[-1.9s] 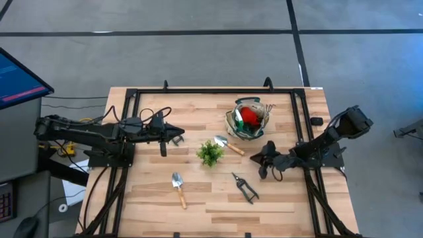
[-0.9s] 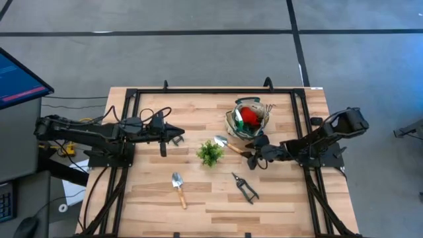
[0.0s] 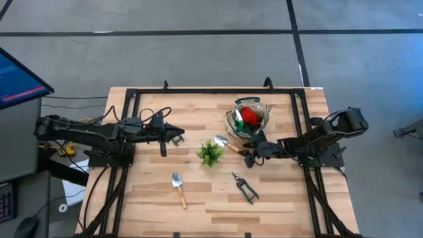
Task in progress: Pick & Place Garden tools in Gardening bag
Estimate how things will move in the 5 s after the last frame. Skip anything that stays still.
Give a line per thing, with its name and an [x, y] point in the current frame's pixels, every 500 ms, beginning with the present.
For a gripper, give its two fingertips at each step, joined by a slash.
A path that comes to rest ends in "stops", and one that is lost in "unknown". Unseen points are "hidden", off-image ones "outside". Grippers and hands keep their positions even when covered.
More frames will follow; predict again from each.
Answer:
wooden-handled trowel: [227, 144] [227, 144] [227, 144] [227, 144] [228, 147] [232, 151] [236, 154] [236, 153] [229, 144] stops
robot's left gripper: [185, 131]/[185, 131] [185, 131]/[185, 131] [185, 131]/[185, 131] [185, 131]/[185, 131] [185, 131]/[185, 131] [185, 131]/[185, 131] [185, 131]/[185, 131] [185, 131]/[185, 131] [201, 132]/[201, 132] [204, 130]/[204, 130] [209, 124]/[209, 124]
robot's right gripper: [238, 152]/[242, 146] [238, 152]/[243, 146] [238, 151]/[242, 145] [237, 152]/[242, 145] [228, 156]/[232, 151] [233, 157]/[234, 155] [245, 161]/[246, 160] [241, 161]/[242, 159] [234, 148]/[236, 145] [233, 146]/[234, 143] [236, 149]/[236, 147]

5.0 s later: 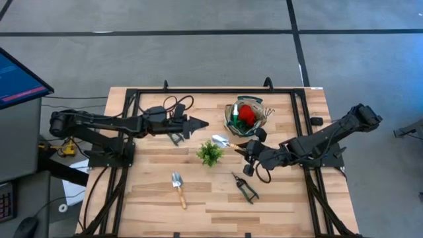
wooden-handled trowel: [227, 143] [226, 141] [226, 140] [226, 139] [226, 139] [225, 138] [224, 139] [222, 139] [222, 138] stops
robot's left gripper: [209, 124]/[209, 124] [209, 124]/[209, 124] [208, 124]/[209, 125] [212, 131]/[214, 131] [217, 134]/[218, 134] stops
robot's right gripper: [236, 149]/[236, 147] [235, 148]/[236, 145] [235, 147]/[236, 144] [234, 146]/[235, 143] [234, 144]/[235, 141] [233, 144]/[234, 142] [231, 142]/[232, 140] [228, 145]/[229, 142] [228, 142]/[229, 140] stops

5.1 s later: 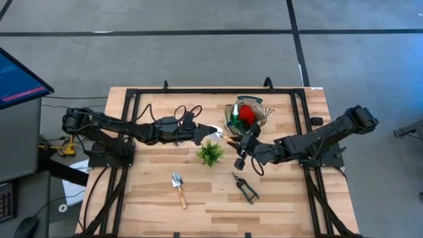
wooden-handled trowel: [221, 135] [222, 136] [222, 136] [213, 126] [208, 119] [210, 111] [217, 103] [217, 99] [218, 101] [221, 104] [223, 106]
robot's left gripper: [217, 131]/[217, 131] [217, 132]/[217, 132] [215, 127]/[215, 127] [205, 120]/[205, 120] [200, 113]/[200, 113] [201, 100]/[201, 100] [209, 96]/[209, 96] [211, 91]/[211, 91] [214, 94]/[214, 94] [216, 97]/[216, 97] [220, 102]/[220, 102]
robot's right gripper: [228, 140]/[229, 137] [226, 144]/[230, 135] [239, 149]/[244, 137] [255, 147]/[259, 140] [260, 144]/[260, 144] [264, 145]/[264, 145] [269, 137]/[269, 137] [271, 130]/[271, 130] [267, 130]/[267, 130] stops

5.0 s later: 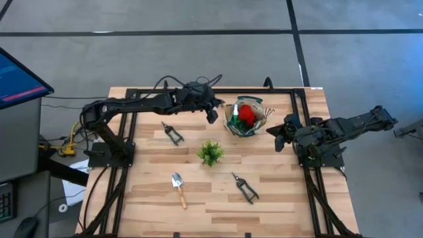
wooden-handled trowel: [223, 106] [226, 110] [227, 114] [228, 114] [229, 114] stops
robot's left gripper: [220, 102]/[220, 102] [222, 107]/[222, 107] [226, 112]/[226, 112] [227, 112]/[227, 112] [229, 109]/[229, 110] [226, 98]/[229, 104] [219, 106]/[220, 107] [223, 116]/[223, 116] [228, 120]/[228, 120] [232, 125]/[232, 125] [231, 118]/[231, 118]

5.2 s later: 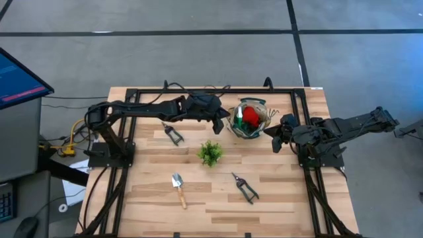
robot's left gripper: [229, 113]/[229, 113] [223, 105]/[223, 105] [223, 105]/[223, 105] [217, 94]/[217, 94] [200, 99]/[200, 99] [195, 102]/[195, 102] [195, 102]/[195, 102] [196, 107]/[196, 107] stops
robot's right gripper: [264, 131]/[264, 131] [263, 132]/[263, 132] [255, 138]/[255, 138] [251, 134]/[251, 134] [246, 135]/[246, 135] [240, 132]/[240, 132] [240, 128]/[240, 128] [240, 128]/[240, 128] [242, 133]/[242, 133] [246, 151]/[246, 151] [250, 155]/[250, 155]

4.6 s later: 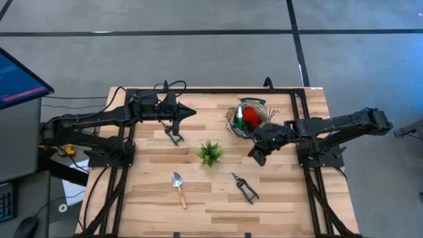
dark pruning shears: [246, 188] [246, 188] [246, 188] [246, 188] [246, 188] [246, 188] [246, 188] [246, 188] [245, 188] [243, 185] [244, 173]
robot's right gripper: [248, 156]/[248, 156] [249, 157]/[249, 157] [242, 175]/[242, 175] [255, 186]/[255, 186] [254, 194]/[254, 194] [254, 195]/[254, 195] [252, 184]/[253, 184] [250, 192]/[256, 187] [252, 195]/[255, 192] [250, 192]/[251, 192] [249, 181]/[250, 181]

